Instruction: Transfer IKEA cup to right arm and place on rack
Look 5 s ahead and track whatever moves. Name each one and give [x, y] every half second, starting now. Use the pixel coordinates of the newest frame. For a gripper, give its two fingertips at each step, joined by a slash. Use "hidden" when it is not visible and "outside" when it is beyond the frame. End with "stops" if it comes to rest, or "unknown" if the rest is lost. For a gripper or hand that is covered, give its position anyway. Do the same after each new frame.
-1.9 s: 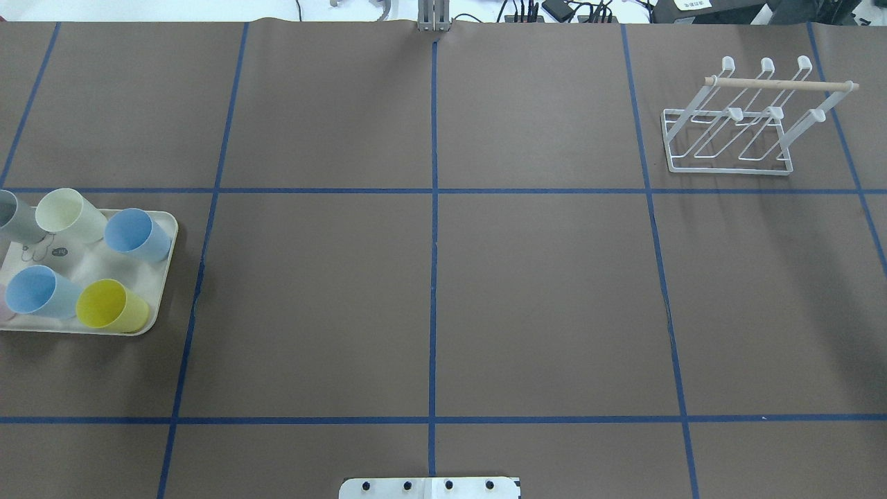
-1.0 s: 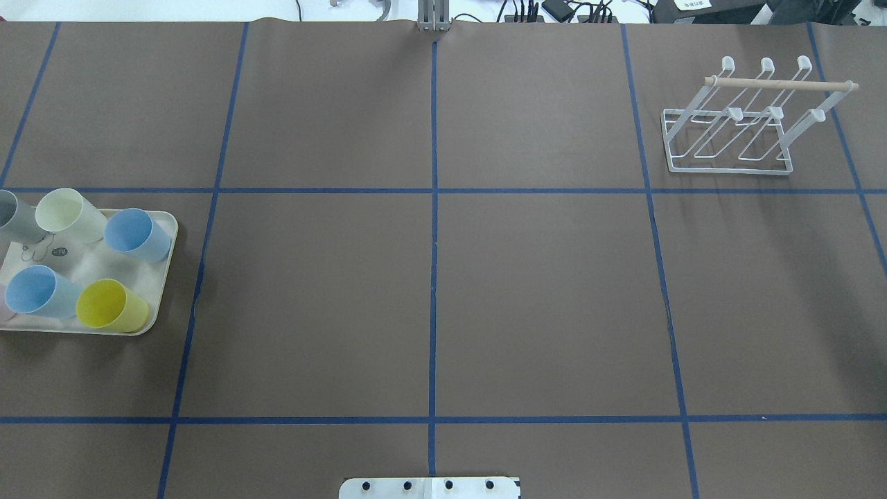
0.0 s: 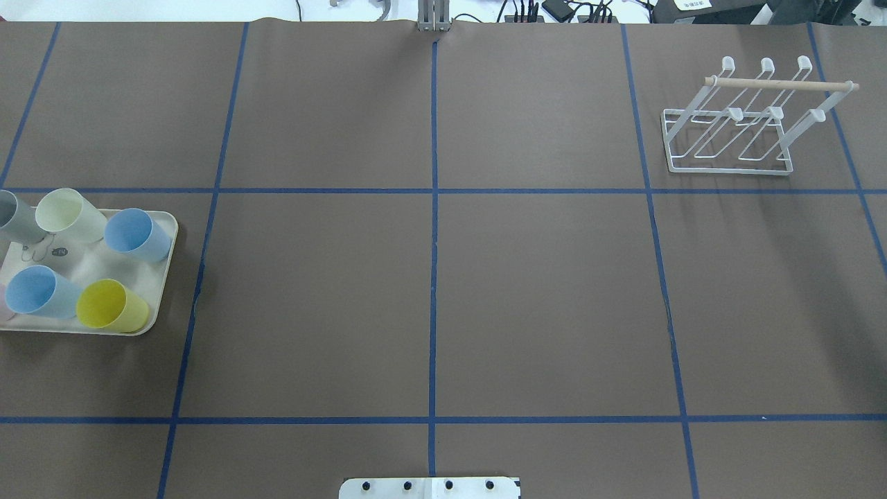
pink cup: [1, 302] [1, 302] [1, 302] [1, 302] [1, 302] hidden hidden hidden [101, 102] [241, 95] [324, 74]
robot's left gripper: outside outside outside outside outside outside outside outside [76, 108]/[77, 107] [220, 113]/[221, 112] [311, 103]/[312, 101]
robot's right gripper: outside outside outside outside outside outside outside [826, 177]/[872, 190] [690, 157]/[736, 176] [546, 147]/[587, 190] [496, 113]/[504, 180]

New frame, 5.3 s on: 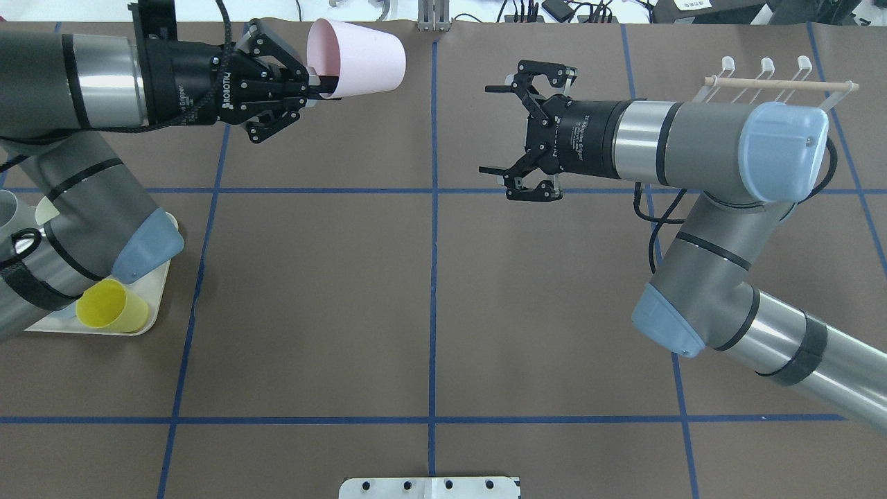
pink cup: [355, 60] [396, 63] [423, 77] [435, 88] [442, 97] [445, 98] [445, 98] [455, 105] [570, 124] [650, 125] [711, 119]
robot's left gripper: [342, 90]/[342, 88] [382, 95]/[382, 93] [405, 109]/[405, 107] [418, 118]/[418, 116] [423, 128]/[424, 126] [425, 129]/[426, 127] [428, 128]/[428, 126] [411, 152]/[425, 99] [398, 146]/[414, 91] [385, 137]/[402, 84] [384, 136]/[401, 84]
robot's right gripper: [489, 93]/[484, 165] [474, 67]/[458, 144] [472, 66]/[454, 143] [472, 67]/[455, 144] [472, 66]/[455, 143] [471, 67]/[454, 142] [465, 76]/[452, 132] [469, 78]/[459, 133] [574, 94]/[575, 139] [673, 91]/[690, 116] [720, 85]/[751, 94]

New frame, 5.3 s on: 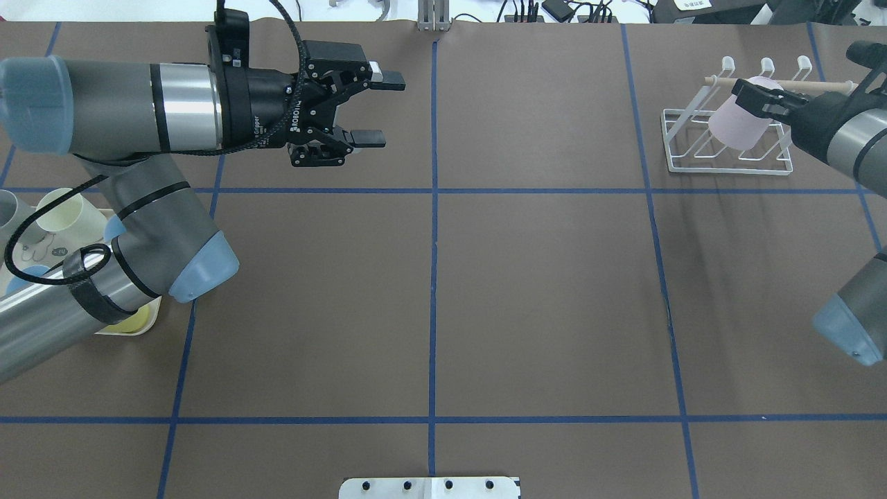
pink cup: [744, 115] [751, 114] [758, 112] [757, 112] [752, 114] [728, 132] stops
robot's left gripper: [383, 136]/[401, 85] [383, 136]/[400, 85] [383, 136]/[400, 85] [383, 136]/[400, 85] [383, 136]/[400, 85] [364, 130]/[381, 80] [261, 132]/[284, 111] [104, 98]/[141, 108] outside/[25, 138] outside outside
robot's right gripper: [737, 87]/[771, 93] [752, 85]/[789, 89] [750, 87]/[787, 90] [748, 88]/[785, 90] [743, 91]/[780, 94] [732, 94]/[783, 97] [736, 131]/[784, 133] [770, 166]/[814, 169] [792, 185]/[835, 189] [800, 190]/[844, 197] [802, 191]/[846, 199]

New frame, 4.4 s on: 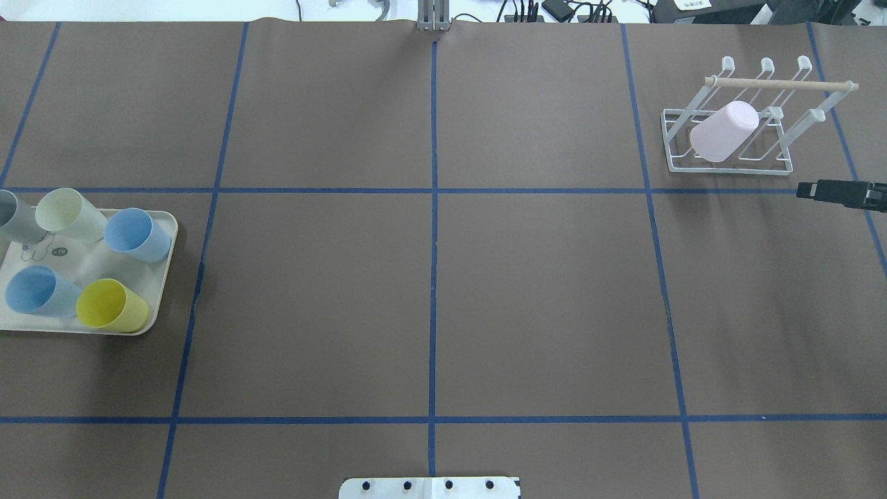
grey cup: [15, 219] [15, 219] [15, 219] [15, 219] [13, 216] [11, 181] [54, 126] [207, 107] [345, 98] [432, 102] [470, 109]
robot's left gripper: outside outside outside outside outside outside outside [149, 110]/[150, 109] [332, 118]/[332, 117] [405, 143]/[405, 142] [449, 143]/[449, 142]
robot's right gripper: [800, 190]/[843, 197] [802, 191]/[846, 198] [803, 192]/[847, 199] [803, 193]/[847, 200] [801, 192]/[844, 199] [782, 183]/[822, 194] [749, 172]/[784, 188] [701, 145]/[730, 174] [634, 115]/[647, 165] [578, 80]/[577, 154] [545, 57]/[533, 140]

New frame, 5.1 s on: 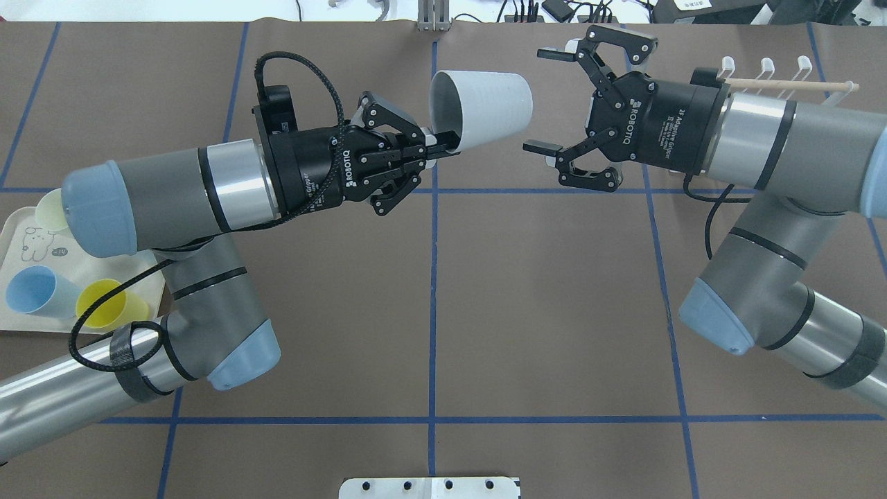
grey cup: [481, 111] [495, 110] [509, 107] [510, 110] [566, 118] [701, 109] [817, 79] [845, 69] [822, 87] [808, 99] [802, 107]
robot's left gripper: [455, 142]/[456, 141] [470, 142]/[470, 140] [482, 139]/[482, 138] [481, 149]/[483, 131] [458, 168]/[466, 102] [437, 168]/[457, 114] [433, 169]/[455, 119] [433, 173]/[455, 124] stops
robot's right gripper: [539, 57]/[527, 141] [532, 63]/[519, 145] [530, 66]/[518, 147] [523, 77]/[515, 137] [579, 82]/[574, 135] [707, 86]/[717, 117] [816, 54]/[840, 71] [845, 49]/[878, 59] [812, 71]/[848, 76] [796, 85]/[831, 90] [792, 90]/[828, 94]

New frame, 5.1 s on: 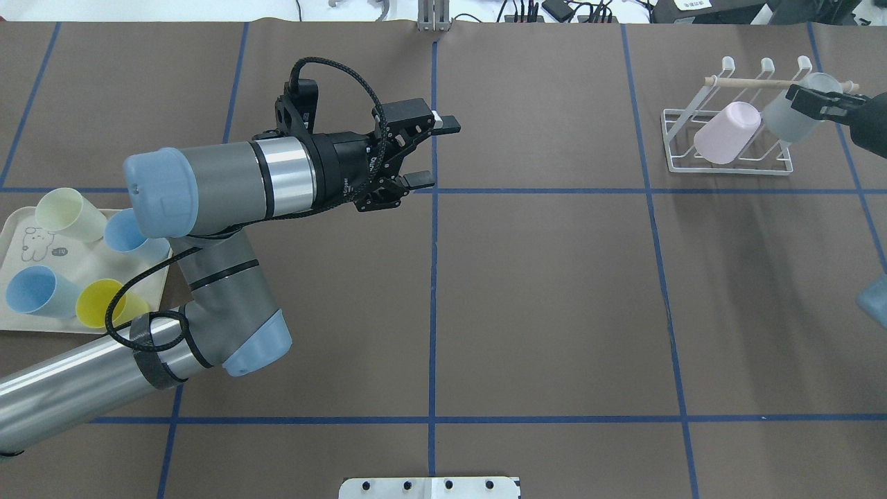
grey cup: [801, 108] [797, 113] [788, 120] [772, 125] stops
robot's left gripper: [432, 175]/[454, 126] [432, 173]/[455, 124] [432, 172]/[455, 123] [422, 166]/[444, 117] [415, 164]/[438, 116] [392, 163]/[421, 122] [372, 165]/[405, 129] stops
robot's right gripper: [791, 92]/[827, 95] [786, 98]/[822, 102] [778, 107]/[818, 111] [772, 110]/[820, 115] [771, 110]/[819, 115] [775, 114]/[822, 118] [781, 126]/[827, 130] [784, 134]/[831, 137] [779, 143]/[826, 145] [769, 146]/[816, 147] [770, 139]/[816, 139]

